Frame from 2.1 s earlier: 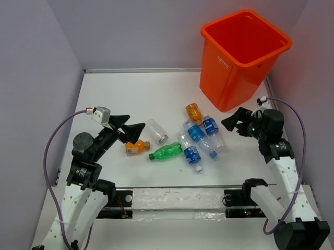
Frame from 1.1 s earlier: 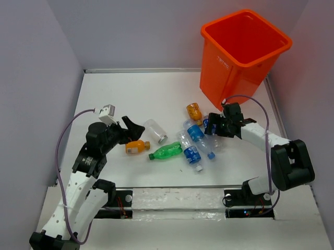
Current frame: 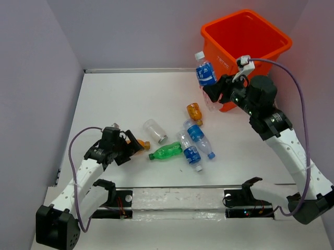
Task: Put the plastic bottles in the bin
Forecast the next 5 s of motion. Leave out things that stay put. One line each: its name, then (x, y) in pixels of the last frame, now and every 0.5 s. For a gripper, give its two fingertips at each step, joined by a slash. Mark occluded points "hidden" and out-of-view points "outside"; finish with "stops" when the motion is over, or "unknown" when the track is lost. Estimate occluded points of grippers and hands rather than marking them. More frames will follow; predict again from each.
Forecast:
blue-label bottle with white cap: (207, 82) (237, 53) (254, 42) hidden hidden hidden hidden hidden hidden hidden hidden
clear bottle with silver lid: (156, 131) (156, 131) (156, 131) (156, 131) (156, 131) (156, 129) (170, 98) (229, 12) hidden hidden hidden
orange juice bottle: (137, 147) (137, 147) (137, 147) (137, 146) (138, 145) (135, 141) (133, 133) (135, 115) (151, 82) (183, 79) (193, 80)
robot's left gripper: (130, 158)/(143, 148) (131, 153)/(142, 141) (129, 154)/(139, 141) (127, 150)/(136, 138) (128, 145)/(135, 136) (125, 140)/(132, 132) (123, 134)/(131, 126) (122, 116)/(130, 109) (136, 75)/(147, 69) (181, 72)/(193, 70) (183, 74)/(195, 72)
robot's right gripper: (204, 86)/(213, 84) (244, 13)/(258, 13) (232, 33)/(252, 34) (180, 95)/(191, 88) (158, 124)/(169, 116) (148, 133)/(159, 125) (146, 112)/(156, 105) outside (218, 42)/(236, 41) (195, 90)/(201, 77) (191, 88)/(199, 78)

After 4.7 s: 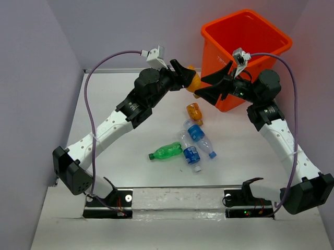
orange juice bottle: (192, 81) (193, 80) (193, 79) (203, 61) (255, 25) hidden hidden hidden hidden hidden hidden
green plastic bottle: (166, 152) (166, 152) (166, 152) (166, 152) (166, 152) (166, 152) (166, 153) (168, 144) (172, 133) (175, 127) (181, 105)
blue-label bottle with white cap: (190, 151) (190, 151) (190, 151) (190, 151) (190, 151) (190, 151) (190, 151) (188, 151) (185, 152) (181, 154) (180, 154)
robot's left gripper: (183, 73)/(195, 71) (183, 74)/(195, 73) (181, 75)/(193, 74) (148, 87)/(166, 86) (155, 131)/(172, 134) (159, 141)/(175, 150) (158, 151)/(171, 159) (156, 152)/(167, 158) (166, 134)/(177, 138) (173, 132)/(183, 137) (167, 132)/(182, 139)
robot's right gripper: (195, 89)/(201, 78) (188, 89)/(197, 80) (187, 89)/(192, 84) (197, 69)/(206, 65) (243, 26)/(262, 30) (222, 59)/(239, 58) (207, 84)/(221, 80) (199, 99)/(211, 94) (183, 117)/(191, 111) (174, 121)/(183, 116) (177, 105)/(186, 102)

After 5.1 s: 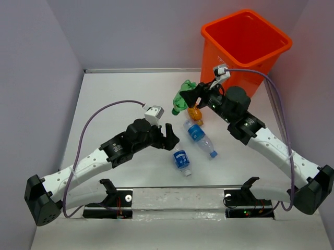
green plastic bottle: (183, 97) (251, 27) hidden hidden hidden hidden hidden hidden hidden hidden hidden
blue-label bottle with white cap: (180, 154) (183, 153) (184, 152) (180, 153) (177, 151) (177, 147) (174, 130) (219, 49) (242, 43) hidden hidden
small amber-orange bottle: (195, 114) (195, 114) (195, 114) (195, 114) (195, 114) (195, 114) (195, 114) (195, 114) (195, 114) (195, 114) (202, 112)
robot's left gripper: (164, 135)/(179, 139) (160, 143)/(176, 143) (166, 140)/(181, 140) (170, 140)/(184, 140) (165, 137)/(176, 136) (166, 130)/(176, 129) (159, 125)/(173, 123) (151, 128)/(165, 124) (167, 134)/(182, 131) (182, 128)/(197, 125) (186, 129)/(200, 127)
robot's right gripper: (182, 90)/(192, 86) (251, 14)/(268, 17) (235, 41)/(257, 42) (193, 109)/(208, 104) (186, 147)/(196, 142) (173, 150)/(180, 145) (169, 138)/(174, 135) (201, 51)/(215, 48) (242, 31)/(263, 35) (213, 70)/(231, 69) (203, 100)/(219, 99)

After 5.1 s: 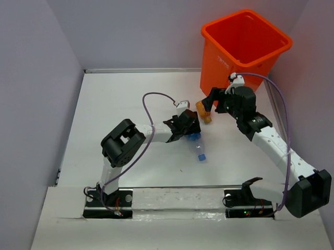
small amber-orange bottle: (204, 111) (211, 110) (211, 108) (208, 103) (208, 67) (237, 50) hidden hidden hidden hidden hidden
clear bottle with blue cap: (196, 140) (184, 145) (175, 149) (171, 146) (167, 137) (172, 105) (194, 68) (206, 65) (213, 58) (234, 17) hidden
robot's left gripper: (186, 129)/(199, 127) (176, 133)/(188, 131) (167, 135)/(179, 134) (162, 132)/(174, 131) (156, 126)/(168, 124) (158, 91)/(172, 88) (182, 48)/(198, 45) (194, 47)/(209, 47) (193, 52)/(213, 53) (129, 98)/(148, 97) (127, 113)/(146, 111)
robot's right gripper: (202, 101)/(218, 100) (202, 111)/(218, 110) (205, 109)/(220, 106) (201, 112)/(211, 108) (202, 63)/(216, 59) (234, 31)/(257, 31) (225, 53)/(244, 46) (202, 84)/(210, 77) (204, 78)/(208, 75) (231, 29)/(239, 29) (241, 35)/(261, 39)

